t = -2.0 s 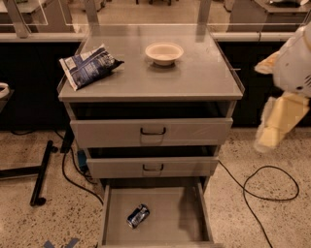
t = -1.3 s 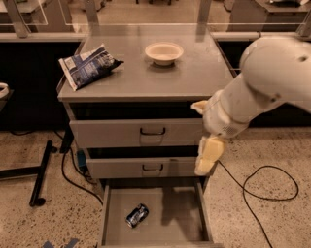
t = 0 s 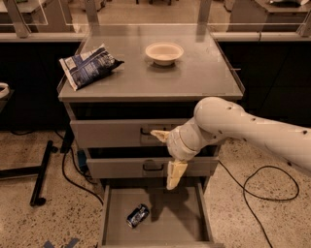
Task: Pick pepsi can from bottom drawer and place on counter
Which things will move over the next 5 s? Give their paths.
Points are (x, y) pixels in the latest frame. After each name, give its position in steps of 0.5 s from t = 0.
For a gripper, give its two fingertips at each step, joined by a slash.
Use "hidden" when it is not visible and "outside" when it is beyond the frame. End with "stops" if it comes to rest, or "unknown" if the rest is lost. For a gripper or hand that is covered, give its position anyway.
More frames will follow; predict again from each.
robot gripper: (151, 132)/(170, 188) (147, 133)/(169, 187) (143, 145)/(170, 193) (141, 160)/(170, 202) (139, 169)/(168, 209) (138, 171)/(165, 212) (135, 177)/(162, 216) (131, 186)/(157, 222) (127, 194)/(152, 227) (125, 197)/(146, 230) (124, 201)/(142, 230)

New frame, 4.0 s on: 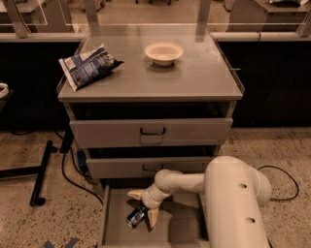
blue Pepsi can: (138, 216) (138, 216) (138, 215) (137, 215) (136, 214) (141, 209) (146, 204) (157, 195) (168, 189) (173, 171) (176, 149)
robot gripper: (127, 194)/(152, 227) (125, 197)/(146, 230) (124, 201)/(142, 230) (125, 205)/(138, 227) (126, 210)/(135, 224) (131, 205)/(140, 220) (136, 201)/(146, 216) (147, 192)/(158, 207) (157, 186)/(170, 201) (161, 167)/(176, 183) (162, 143)/(179, 159)

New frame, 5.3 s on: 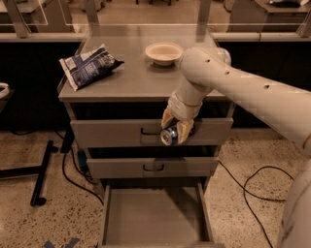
blue Pepsi can: (177, 133) (181, 134) (179, 130) (194, 124) (207, 112) (208, 90) (198, 69) (190, 72) (183, 77) (181, 77) (178, 78)
robot gripper: (163, 126)/(180, 142) (167, 128)/(185, 143) (167, 124)/(185, 141) (180, 115)/(199, 135) (191, 102)/(214, 124) (189, 79)/(212, 100) (180, 59)/(202, 79) (175, 64)/(195, 82) (171, 68)/(189, 86) (166, 62)/(190, 88) (161, 56)/(191, 90)

